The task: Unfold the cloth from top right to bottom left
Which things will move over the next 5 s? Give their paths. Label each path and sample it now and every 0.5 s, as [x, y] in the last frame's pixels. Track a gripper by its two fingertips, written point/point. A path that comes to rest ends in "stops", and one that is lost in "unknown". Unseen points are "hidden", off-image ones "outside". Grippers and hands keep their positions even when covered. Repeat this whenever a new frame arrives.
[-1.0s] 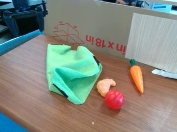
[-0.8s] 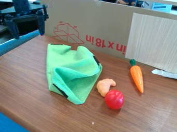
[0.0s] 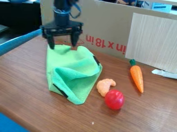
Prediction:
green cloth: [73, 72] [73, 72] [73, 72] [73, 72] [74, 71] [74, 71] [74, 71] [71, 73] [65, 76] [55, 74] [45, 69]
black robot gripper: [52, 49]/[74, 46] [70, 54]/[89, 52] [80, 57]/[97, 56] [88, 62]/[103, 61] [95, 65]/[107, 64] [95, 62]/[100, 62] [84, 48]/[88, 47] [55, 41]/[60, 40] [32, 54]/[36, 54] [13, 55]/[18, 56] [0, 60]/[3, 61]

